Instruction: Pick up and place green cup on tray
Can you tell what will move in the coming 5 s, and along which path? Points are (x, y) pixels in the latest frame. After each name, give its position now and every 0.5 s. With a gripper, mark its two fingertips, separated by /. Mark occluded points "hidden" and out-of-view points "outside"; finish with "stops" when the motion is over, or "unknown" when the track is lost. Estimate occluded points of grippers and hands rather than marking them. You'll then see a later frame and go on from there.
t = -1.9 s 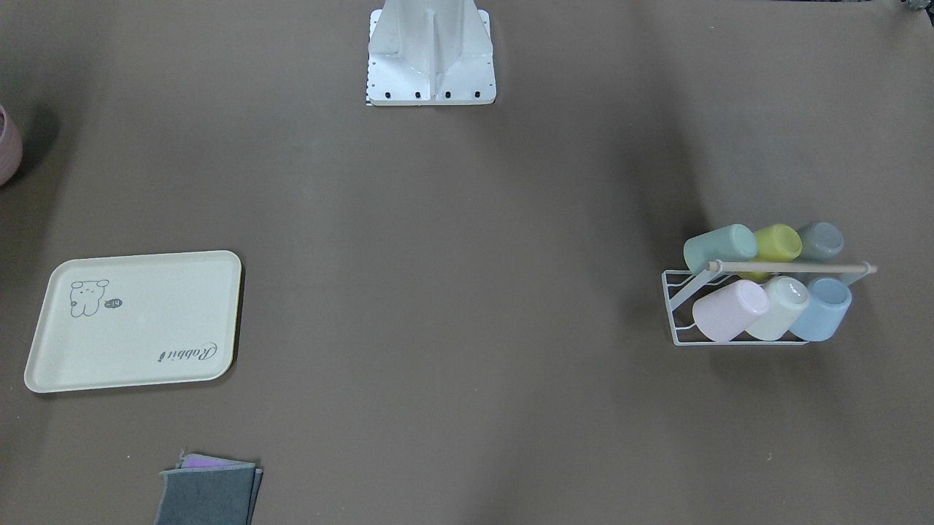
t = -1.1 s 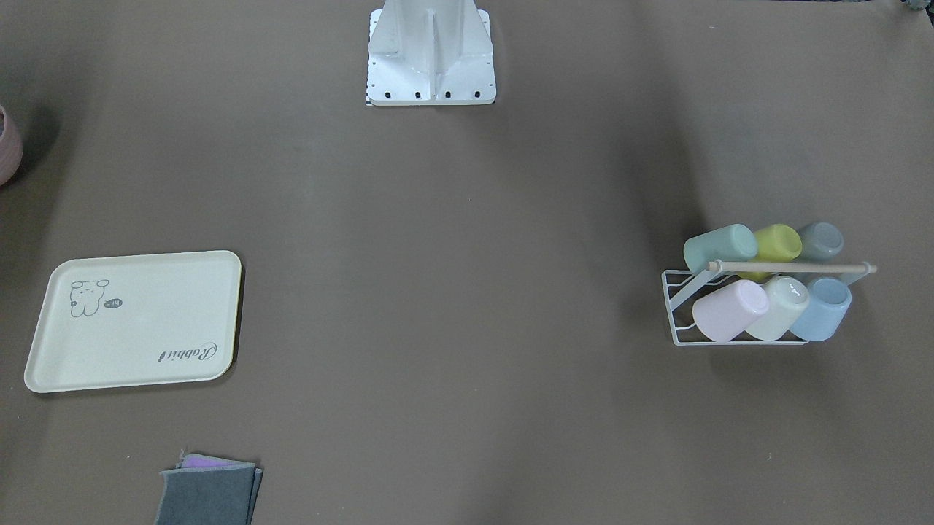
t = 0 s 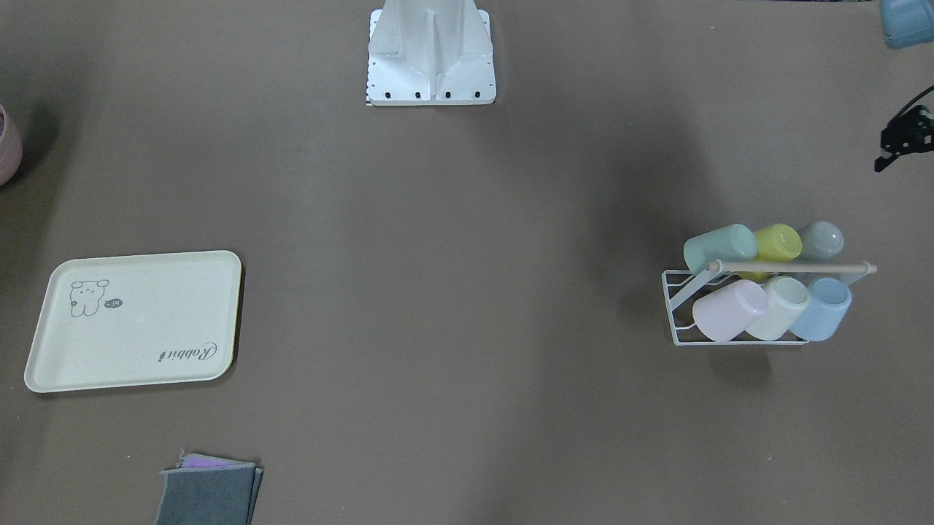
white rabbit-print tray: (136, 321) (136, 321) (136, 321) (136, 321) (136, 321) (136, 321) (136, 321) (133, 323) (126, 328) (119, 333) (116, 350)
robot's left gripper: outside/(878, 168) (857, 181)/(796, 156) (788, 187)/(739, 161) (750, 179)/(717, 156) (732, 169)/(720, 157) (724, 162)/(724, 153) (725, 152)/(740, 147) (699, 170)/(724, 160) (682, 187)/(717, 178) (674, 197)/(722, 187) (677, 211)/(727, 199)
robot's right gripper: outside outside outside outside (37, 311)/outside (48, 315)/outside (57, 314)/(7, 316) (58, 312)/(31, 314) (50, 312)/(46, 312) (25, 312)/(22, 313) (2, 331)/outside

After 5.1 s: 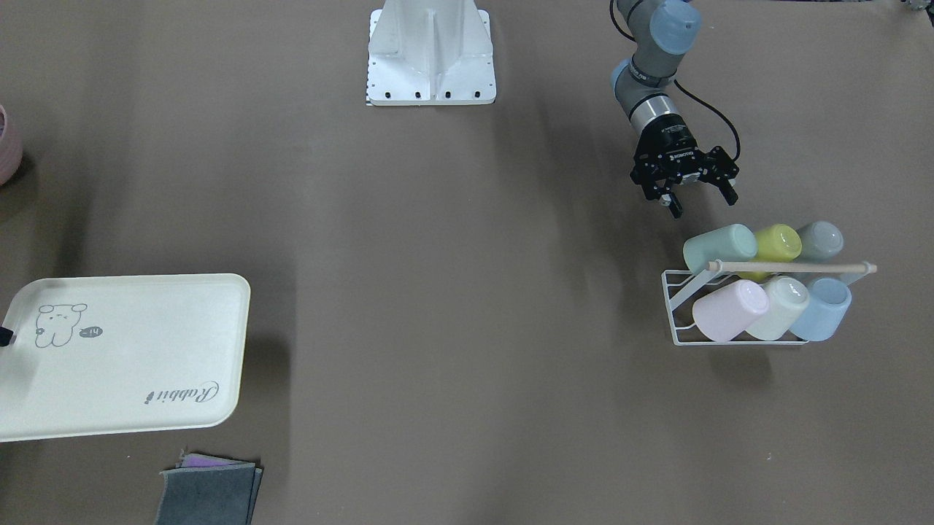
green cup: (719, 248) (719, 248) (719, 248) (719, 248) (719, 249) (719, 251) (718, 252) (724, 246) (732, 238) (734, 225) (728, 206)
white rabbit-print tray: (115, 356) (211, 366) (315, 351) (408, 333) (428, 324) (431, 322) stops
robot's left gripper: (682, 215)/(732, 203) (686, 235)/(738, 222) (707, 244)/(759, 231) (704, 250)/(756, 237) (703, 253)/(753, 240) (705, 254)/(753, 243) (714, 256)/(750, 248) (722, 253)/(759, 244) (729, 241)/(769, 232) (741, 221)/(783, 211) (743, 189)/(786, 182)
robot's right gripper: (6, 338)/(3, 339) (89, 357)/(85, 358) (232, 343)/(229, 344) (316, 318)/(313, 319) (340, 310)/(338, 310) (347, 308)/(344, 309) (351, 305)/(347, 306) (345, 310)/(326, 313) (275, 347)/(231, 348) (108, 371)/(52, 372) (47, 287)/outside

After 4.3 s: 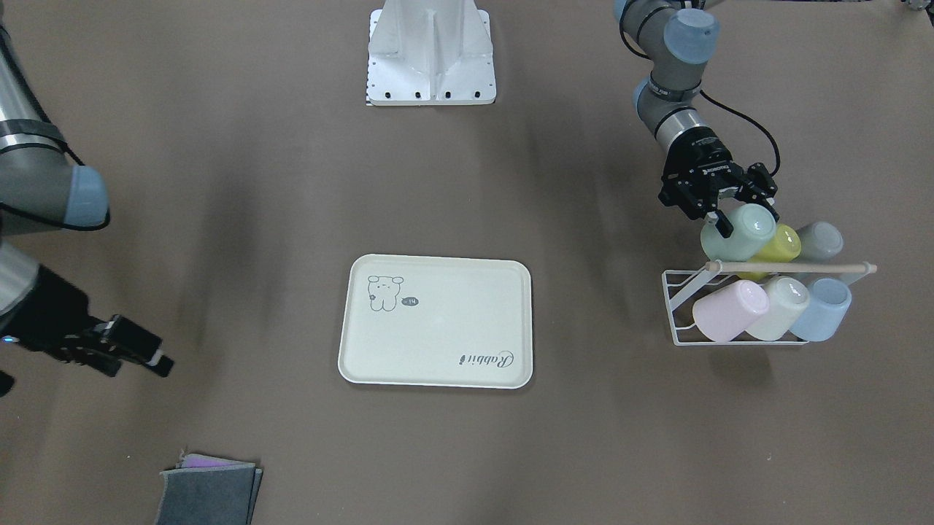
green cup: (737, 233) (730, 214) (724, 195) (715, 179) (690, 190) (666, 201) (633, 229) (593, 269) (547, 302) (490, 313) (471, 302)
robot's left gripper: (733, 233)/(774, 223) (746, 203)/(790, 193) (739, 173)/(777, 171) (738, 164)/(750, 179) (726, 181)/(708, 206) (712, 200)/(671, 221) (660, 237)/(615, 244) (622, 272)/(577, 275) (562, 328)/(519, 323) (507, 331)/(465, 323) (481, 307)/(441, 300)
robot's right gripper: (180, 370)/(131, 370) (64, 324)/(0, 325) outside outside outside outside outside outside outside outside outside

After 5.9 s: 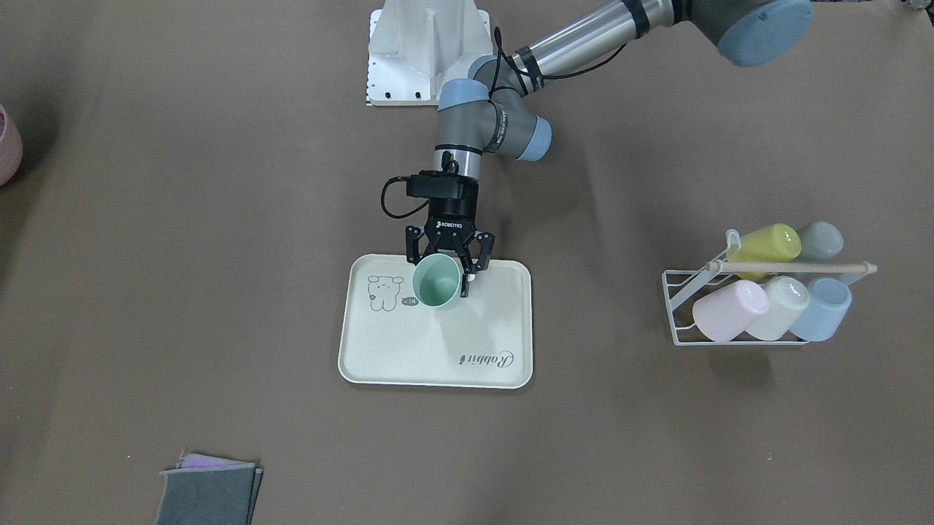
robot's left gripper: (462, 298)/(426, 293) (461, 297)/(425, 293) (465, 301)/(429, 298) (462, 303)/(426, 299) (461, 303)/(424, 299) (464, 301)/(420, 296) (469, 291)/(417, 285) (496, 264)/(441, 256) (566, 229)/(510, 210) (748, 268)/(681, 246) outside

